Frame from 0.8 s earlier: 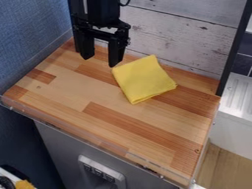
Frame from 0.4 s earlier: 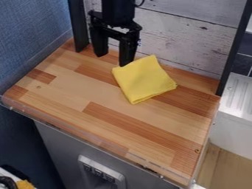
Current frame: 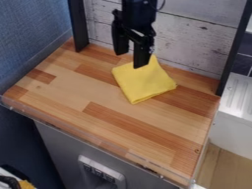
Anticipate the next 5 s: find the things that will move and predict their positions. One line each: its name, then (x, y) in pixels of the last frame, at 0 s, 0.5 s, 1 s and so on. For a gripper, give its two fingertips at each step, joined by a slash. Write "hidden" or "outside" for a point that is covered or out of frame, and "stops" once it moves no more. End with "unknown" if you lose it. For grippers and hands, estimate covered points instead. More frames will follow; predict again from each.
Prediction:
yellow folded cloth: (143, 79) (143, 79) (143, 79) (143, 79) (143, 79) (143, 79) (143, 79) (141, 82) (143, 86) (152, 94) (157, 99)
black robot gripper: (122, 53)/(140, 67) (136, 57)/(148, 71) (143, 56)/(153, 70) (147, 57)/(152, 67) (148, 67)/(150, 73) (150, 79)/(151, 82) (152, 88)/(154, 90) (152, 90)/(155, 91) (156, 92)/(159, 94) (165, 98)/(169, 99) (171, 101)/(175, 103)

